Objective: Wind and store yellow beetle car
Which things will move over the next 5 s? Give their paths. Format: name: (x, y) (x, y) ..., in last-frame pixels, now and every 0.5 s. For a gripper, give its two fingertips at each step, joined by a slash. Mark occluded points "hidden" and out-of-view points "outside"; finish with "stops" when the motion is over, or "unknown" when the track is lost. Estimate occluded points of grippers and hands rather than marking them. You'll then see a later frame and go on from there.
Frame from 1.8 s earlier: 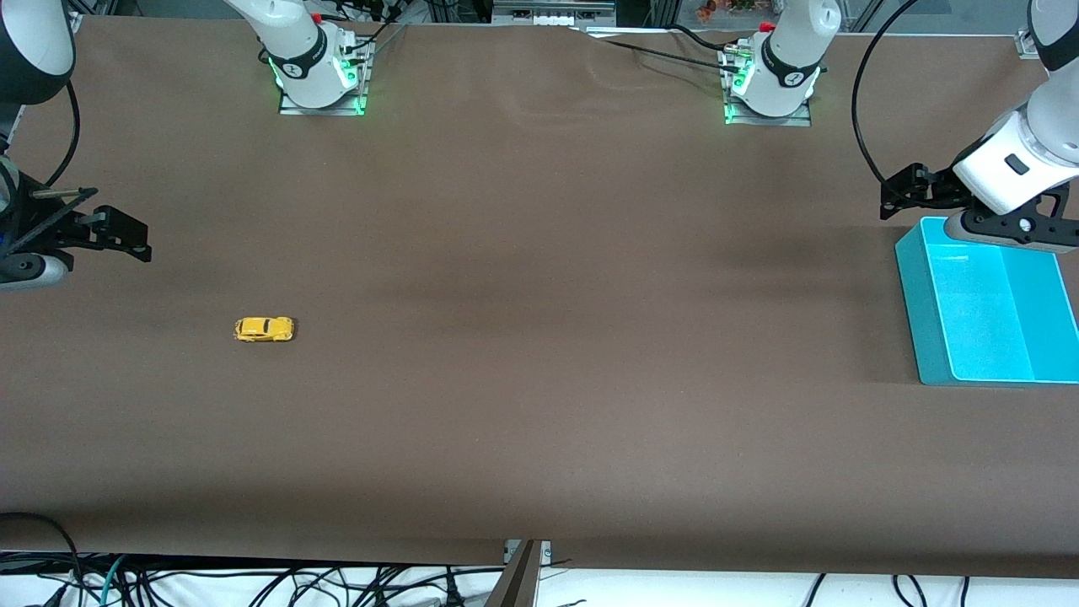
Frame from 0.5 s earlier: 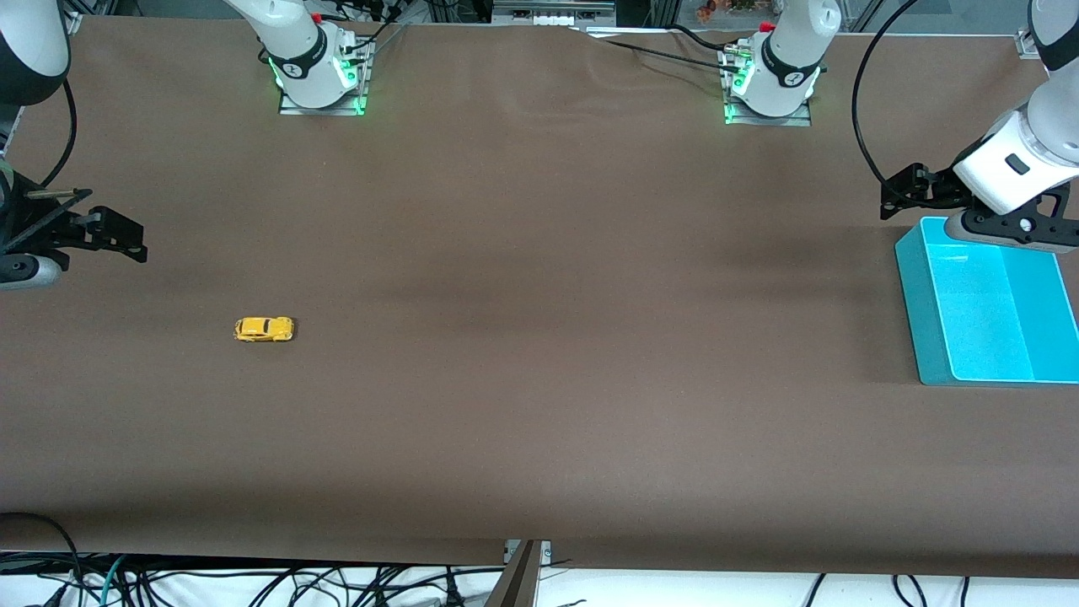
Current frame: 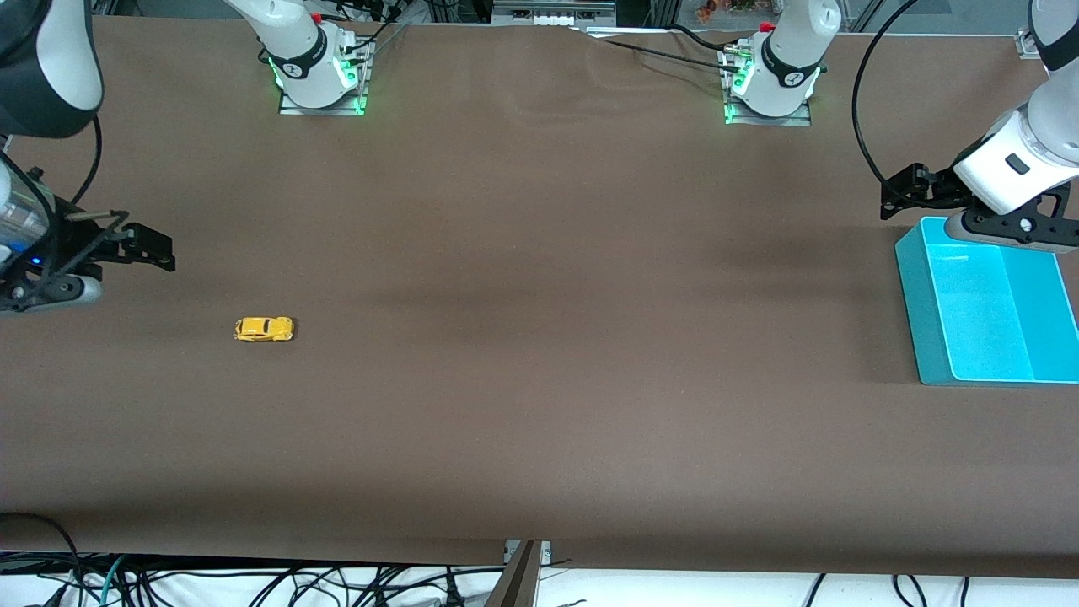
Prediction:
yellow toy beetle car: (265, 329) (265, 329) (265, 329) (265, 329) (265, 329) (256, 328) (240, 326) (292, 330) (388, 336) (483, 343) (579, 350)
robot's right gripper: (100, 275)/(168, 265) (150, 299)/(207, 276) (203, 336)/(235, 294) (238, 343)/(254, 300) (246, 341)/(257, 300) (245, 335)/(250, 314) (237, 333)/(241, 316) (159, 332)/(164, 315) (152, 333)/(158, 313) (145, 342)/(158, 301) (145, 342)/(158, 301)

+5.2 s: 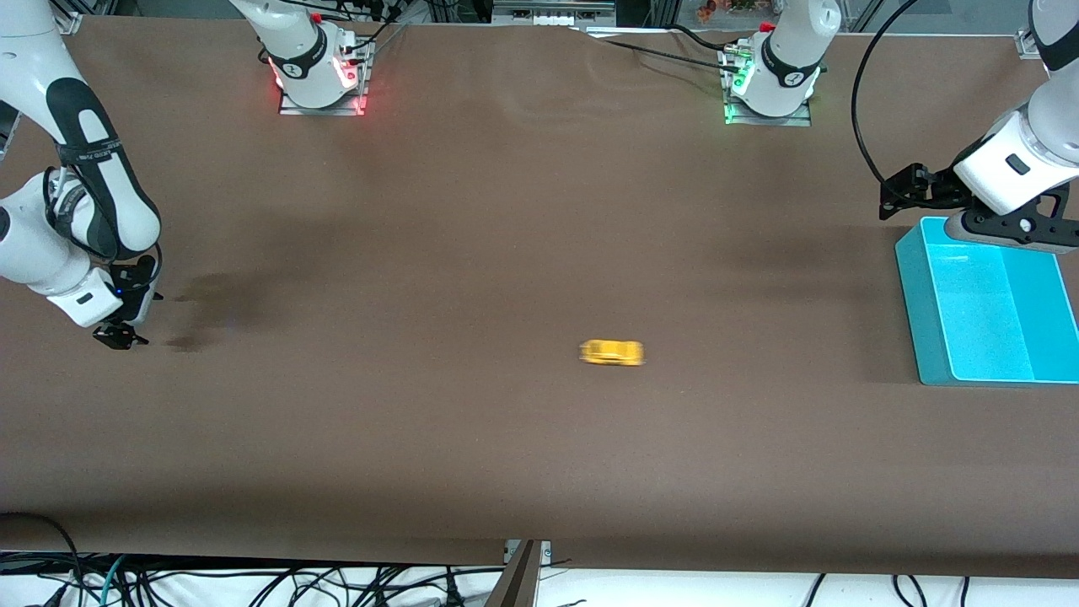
yellow toy beetle car: (612, 352) (829, 363) (882, 366) (882, 366) (882, 366) (882, 366) (882, 365) (883, 364) (883, 362) (903, 346) (934, 324)
robot's left gripper: (884, 213)/(949, 222) (884, 213)/(949, 222) (884, 213)/(949, 222) (879, 221)/(940, 236) (901, 248)/(943, 284) (880, 313)/(899, 357) (892, 343)/(904, 387) (880, 338)/(890, 382) (875, 352)/(879, 375) (890, 320)/(892, 344) (968, 272)/(968, 297)
robot's right gripper: (142, 342)/(155, 301) (141, 342)/(154, 301) (171, 373)/(183, 330) (172, 377)/(185, 335) (174, 381)/(190, 337) (181, 375)/(208, 331) (192, 345)/(235, 311) (182, 306)/(238, 292) (158, 254)/(221, 251) (138, 251)/(203, 251) (105, 247)/(172, 251)

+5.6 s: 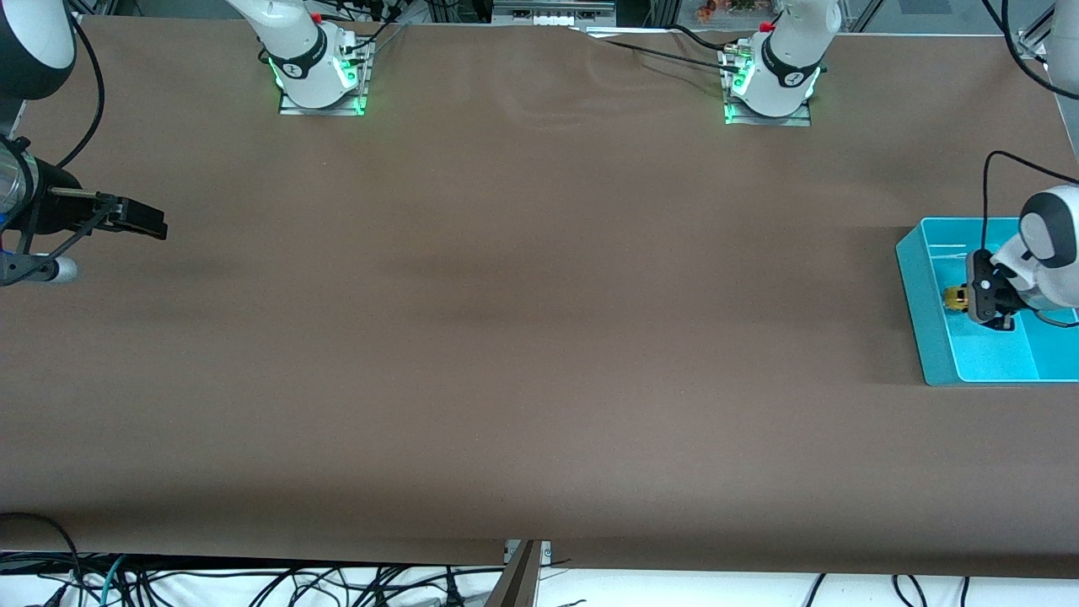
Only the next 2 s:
robot's left gripper: (967, 288)/(968, 309) (983, 271)/(985, 315) (993, 226)/(1020, 277) (923, 226)/(981, 256) (876, 223)/(939, 230)

